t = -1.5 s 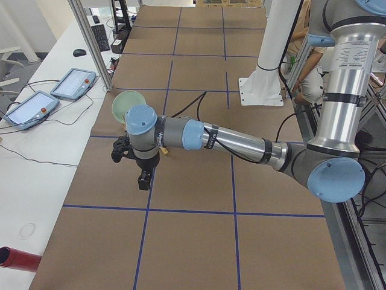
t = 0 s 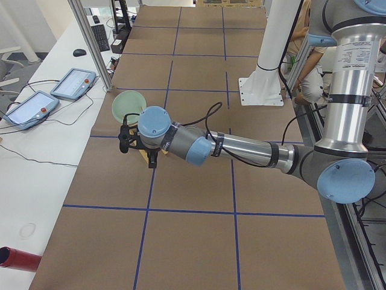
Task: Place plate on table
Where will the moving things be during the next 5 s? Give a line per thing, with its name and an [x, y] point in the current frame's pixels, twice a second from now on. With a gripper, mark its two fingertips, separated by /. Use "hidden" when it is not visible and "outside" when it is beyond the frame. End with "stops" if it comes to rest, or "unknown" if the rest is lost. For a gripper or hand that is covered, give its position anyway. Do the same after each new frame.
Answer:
pale green plate: [129, 107] [129, 107] [129, 107] [129, 107] [129, 107] [129, 107] [130, 98] [132, 86] [139, 79] [165, 90] [191, 102]
black robot gripper: [152, 168]/[153, 163] [140, 150]/[142, 145] [128, 132]/[130, 128] [116, 114]/[119, 110] [119, 111]/[121, 107] [122, 109]/[124, 106] [124, 96]/[126, 94] [127, 79]/[129, 77] [134, 69]/[136, 67] [159, 81]/[160, 79] [183, 93]/[184, 91]

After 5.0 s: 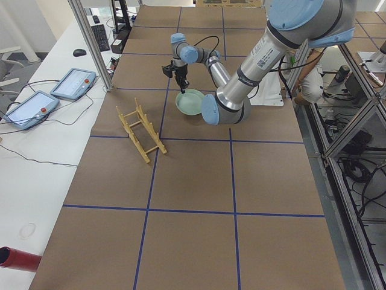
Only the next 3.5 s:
pale green plate: [191, 102] [195, 105] [199, 108] stops
black robot gripper: [183, 93]/[184, 91] [177, 93]/[178, 91] [171, 94]/[172, 90] [155, 103]/[156, 99] [129, 121]/[131, 118] [128, 146]/[130, 142] [133, 185]/[136, 180] [137, 211]/[139, 205]

